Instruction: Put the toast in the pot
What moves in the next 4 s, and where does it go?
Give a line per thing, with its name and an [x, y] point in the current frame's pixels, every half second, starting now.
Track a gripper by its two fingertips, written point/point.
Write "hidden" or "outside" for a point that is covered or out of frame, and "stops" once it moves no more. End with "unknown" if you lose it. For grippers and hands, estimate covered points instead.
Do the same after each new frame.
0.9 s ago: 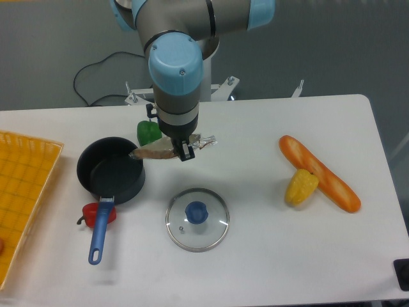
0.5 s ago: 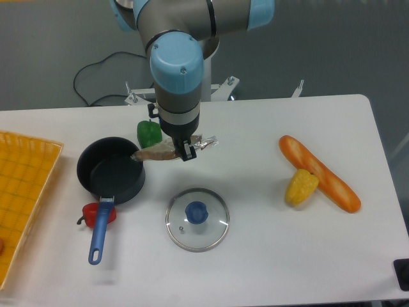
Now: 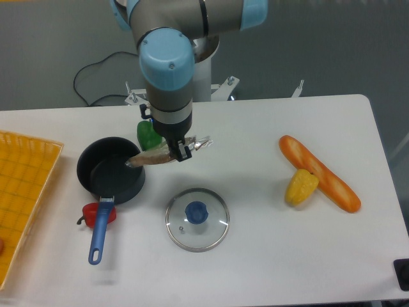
toast slice in clear plastic wrap: [164, 153] [146, 159] [130, 162] [118, 162] [119, 162] [117, 163] [117, 165] [116, 175] [115, 176]
gripper: [178, 152]/[178, 152] [158, 155]/[158, 155] [142, 158]/[142, 158] [125, 160]/[125, 160] [129, 158]/[129, 158] [129, 159]/[129, 159] [125, 161]/[125, 161] [129, 177]/[116, 147] [133, 176]/[119, 146]

